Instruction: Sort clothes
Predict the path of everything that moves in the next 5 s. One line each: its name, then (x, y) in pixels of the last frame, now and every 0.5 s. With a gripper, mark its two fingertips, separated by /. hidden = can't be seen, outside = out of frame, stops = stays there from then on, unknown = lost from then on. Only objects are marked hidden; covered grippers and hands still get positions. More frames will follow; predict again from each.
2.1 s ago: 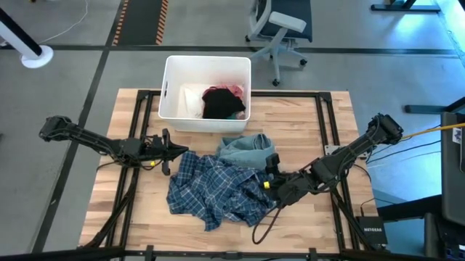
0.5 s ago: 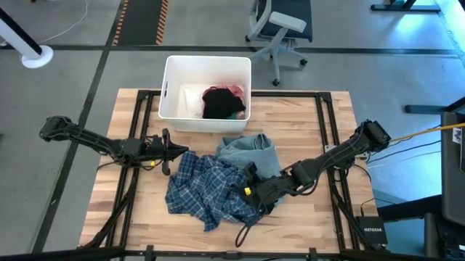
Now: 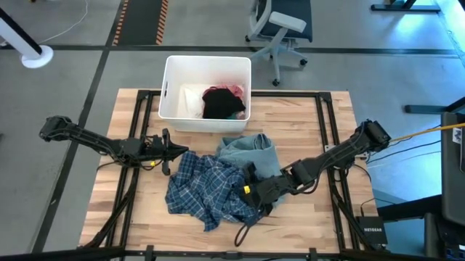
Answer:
blue plaid shirt: (214, 190) (214, 190) (214, 190) (213, 191) (213, 191) (210, 190) (211, 182) (219, 157) (230, 115) (232, 90) (225, 99)
robot's right gripper: (240, 197)/(236, 187) (245, 193)/(237, 174) (242, 195)/(234, 177) (238, 193)/(230, 177) (236, 188)/(232, 181) (228, 180)/(227, 178) (227, 170)/(227, 169) (226, 129)/(226, 128) (238, 59)/(239, 59) (244, 8)/(245, 7) (205, 44)/(206, 42)

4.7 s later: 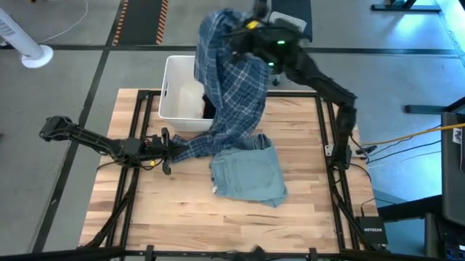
blue plaid shirt: (231, 86) (222, 109) (221, 109) (218, 107) (217, 107) (217, 107) (217, 107) (216, 106) (216, 99) (217, 81) (216, 73)
robot's right gripper: (226, 17)/(227, 16) (203, 61)/(203, 57) (210, 70)/(211, 56) (240, 92)/(238, 76) (253, 127)/(248, 113) (245, 143)/(238, 135) (232, 138)/(224, 132) (233, 127)/(228, 124) (224, 109)/(224, 109) (239, 36)/(240, 35) (248, 5)/(248, 5)

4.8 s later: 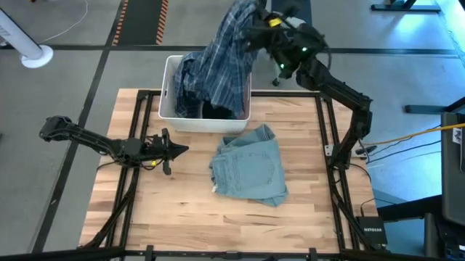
blue plaid shirt: (217, 68) (213, 80) (210, 90) stops
robot's right gripper: (254, 4)/(254, 3) (219, 43)/(220, 42) (208, 80)/(208, 80) (207, 87)/(207, 78) (226, 98)/(224, 82) (252, 148)/(245, 134) (274, 164)/(271, 150) (286, 169)/(284, 156) (285, 160)/(286, 148) (286, 170)/(286, 157) (285, 169)/(285, 157)

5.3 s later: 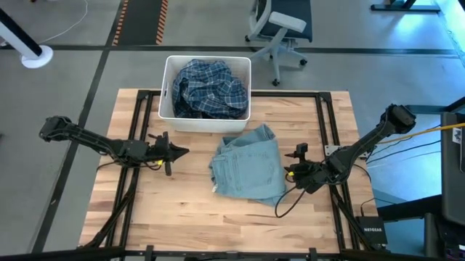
robot's left gripper: (189, 151)/(189, 151) (189, 154)/(189, 154) (192, 166)/(192, 166) (206, 173)/(206, 173) (211, 167)/(211, 170) (210, 165)/(212, 173) (220, 165)/(223, 173) (216, 174)/(218, 182) (220, 169)/(222, 177) (229, 169)/(232, 178) (236, 167)/(238, 177)

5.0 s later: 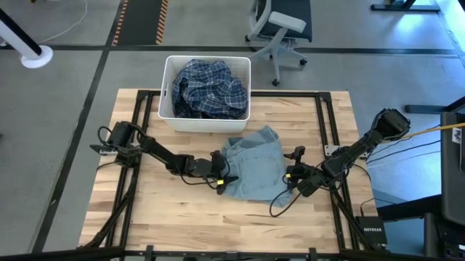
folded light blue jeans: (255, 168) (255, 168) (255, 168) (255, 168) (254, 168) (253, 169) (253, 169) (247, 168) (243, 164) (244, 166) (243, 168)
robot's left gripper: (236, 167)/(238, 177) (237, 168)/(238, 176) (237, 173)/(237, 174) (237, 175)/(237, 176) (237, 177)/(237, 178) (237, 177)/(237, 178) (238, 176)/(238, 178) (235, 163)/(235, 165) (231, 157)/(231, 158) (225, 172)/(225, 174) (221, 170)/(221, 176)

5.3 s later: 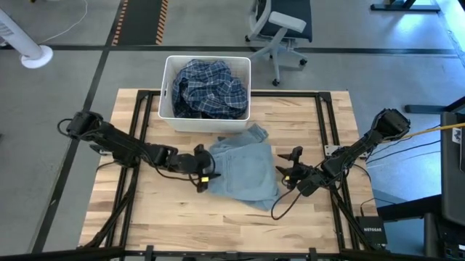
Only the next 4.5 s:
folded light blue jeans: (243, 168) (241, 168) (241, 168) (241, 168) (242, 173) stops
robot's left gripper: (219, 164)/(221, 174) (201, 158)/(204, 167) (202, 164)/(204, 172) (206, 168)/(209, 175) (209, 165)/(213, 172) (211, 165)/(215, 172) (212, 165)/(215, 172) (205, 172)/(206, 180) (205, 176)/(204, 186) (212, 172)/(213, 182)
robot's right gripper: (276, 167)/(278, 155) (276, 167)/(277, 156) (275, 168)/(277, 156) (275, 168)/(276, 156) (272, 173)/(272, 162) (264, 185)/(262, 173) (270, 181)/(266, 170) (274, 181)/(270, 170) (284, 172)/(282, 160) (276, 182)/(275, 170)

